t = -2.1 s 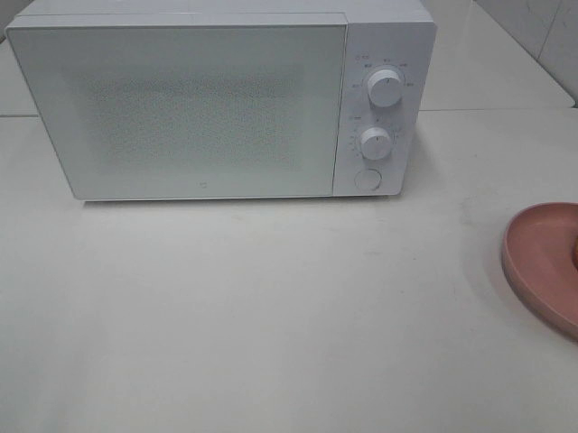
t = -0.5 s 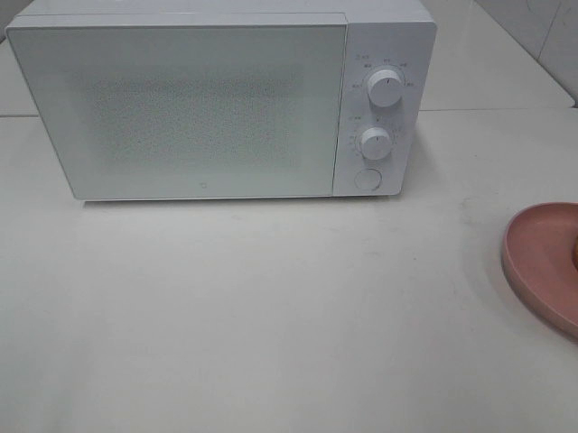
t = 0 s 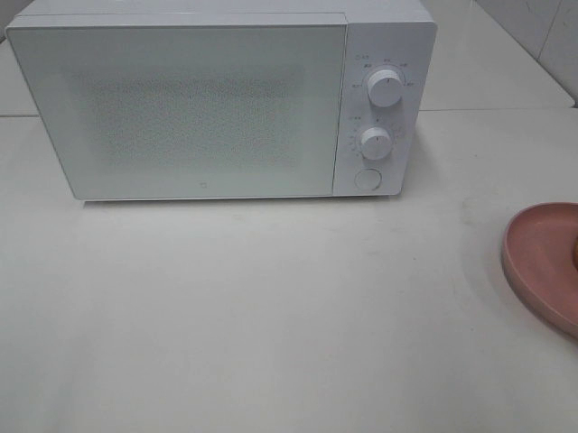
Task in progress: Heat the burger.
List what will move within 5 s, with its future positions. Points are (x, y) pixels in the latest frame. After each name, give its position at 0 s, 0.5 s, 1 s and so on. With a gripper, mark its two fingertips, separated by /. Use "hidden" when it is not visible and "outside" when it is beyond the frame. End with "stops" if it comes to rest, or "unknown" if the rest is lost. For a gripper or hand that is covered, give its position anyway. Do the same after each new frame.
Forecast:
black robot gripper: outside outside (558, 122)/(567, 122) (547, 128)/(560, 128) (503, 156)/(519, 157) (449, 193)/(466, 194) (422, 209)/(436, 214) (414, 218)/(426, 225) (421, 223)/(430, 232) (424, 228)/(431, 239) (423, 235)/(428, 250)

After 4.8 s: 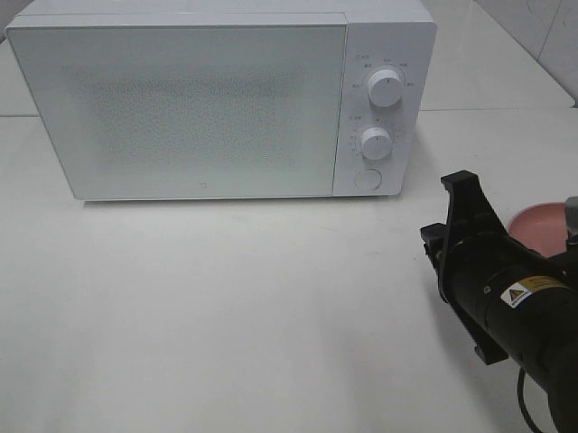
white microwave door: (188, 111) (188, 111) (188, 111) (188, 111) (188, 111) (188, 111) (188, 111) (188, 111) (173, 138) (154, 168) (131, 185)
black robot gripper: (424, 230)/(430, 245) (422, 243)/(426, 257) (407, 235)/(410, 249) (390, 220)/(394, 234) (373, 196)/(375, 208) (366, 183)/(368, 194) (363, 178)/(365, 187) stops

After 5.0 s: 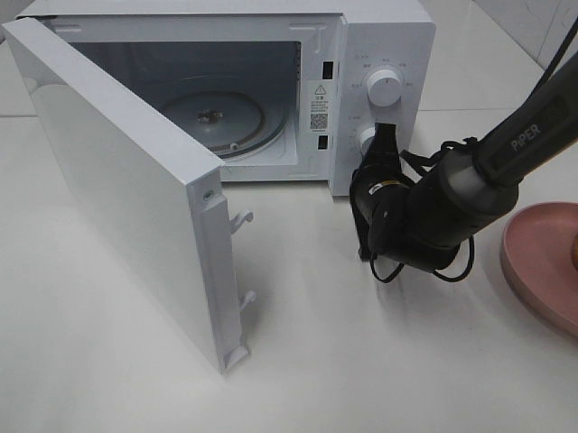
black robot gripper: (362, 175)/(364, 184) (363, 172)/(365, 182) (375, 188)/(377, 198) (381, 195)/(387, 206) (424, 215)/(436, 219) (498, 261)/(517, 254) (473, 272)/(518, 263) (486, 283)/(526, 272) (487, 299)/(519, 287) (499, 300)/(524, 288) (514, 298)/(533, 285)

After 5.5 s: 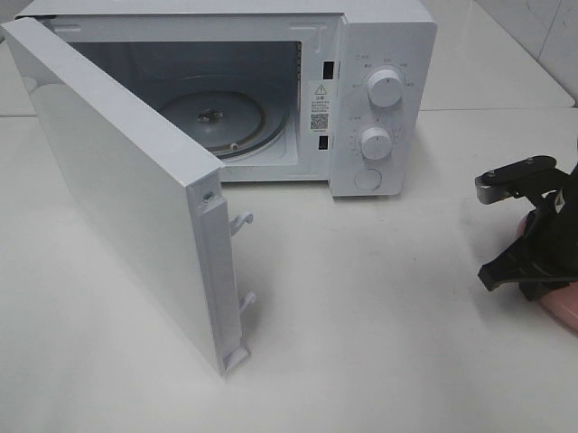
pink plate: (576, 272) (576, 270) (576, 268) (576, 259) (576, 259) (576, 262) (569, 258) (535, 260) (488, 252) (444, 249) (406, 242)
burger: hidden hidden hidden hidden hidden hidden (576, 210) (545, 207) (493, 198) (433, 195) (389, 189)
black robot gripper: (528, 296)/(542, 281) (535, 301)/(548, 286) (542, 306)/(554, 290) (538, 300)/(550, 285) (545, 312)/(555, 297) (545, 322)/(555, 304) (538, 323)/(544, 302) (533, 327)/(535, 307) (511, 322)/(511, 300) (484, 315)/(481, 294) (458, 302)/(455, 282)

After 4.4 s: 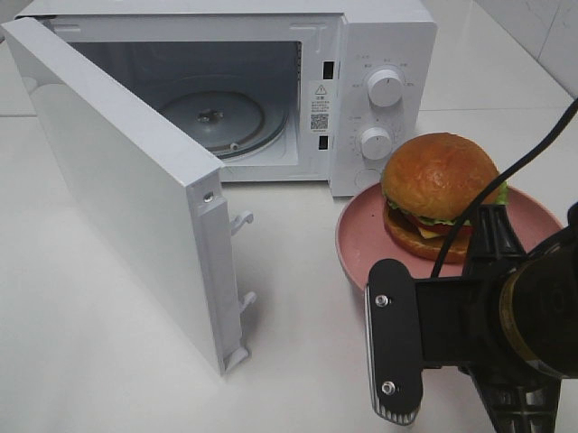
pink plate: (452, 250) (413, 243) (375, 237) (360, 248) (350, 225) (331, 210) (309, 200) (284, 184) (260, 169) (241, 161) (219, 143)
burger: (442, 197) (398, 191) (355, 184) (341, 199) (329, 176) (311, 163) (290, 156) (268, 143) (246, 130) (227, 127) (205, 117)
black robot gripper: (490, 318)/(487, 296) (464, 305)/(460, 284) (438, 292)/(433, 273) (434, 295)/(430, 276) (429, 264)/(426, 245) (407, 245)/(404, 228) (380, 233)/(377, 216) (350, 214)/(348, 199) (321, 197)/(319, 183) (299, 188)/(297, 173) (272, 171)/(270, 157)

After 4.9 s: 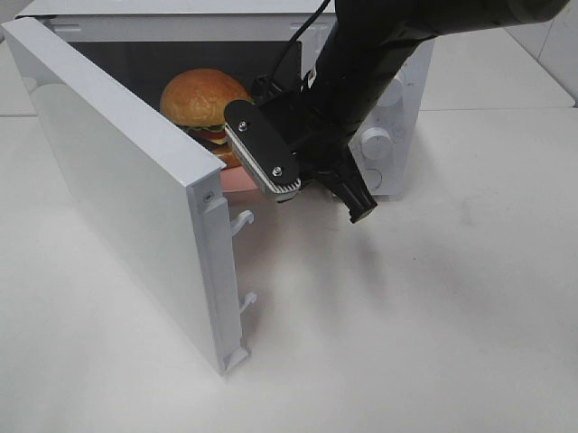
pink plate: (221, 144) (211, 137) (210, 126) (211, 120) stops
burger: (207, 119) (198, 109) (196, 97) (199, 91) stops
black robot gripper: (275, 171)/(273, 158) (262, 169)/(260, 153) (253, 164)/(253, 146) (248, 159)/(248, 141) (239, 155)/(240, 138) (234, 156)/(236, 136) (229, 158)/(231, 133) (230, 164)/(233, 130) (236, 172)/(239, 129) (249, 182)/(253, 132) (268, 192)/(272, 140)

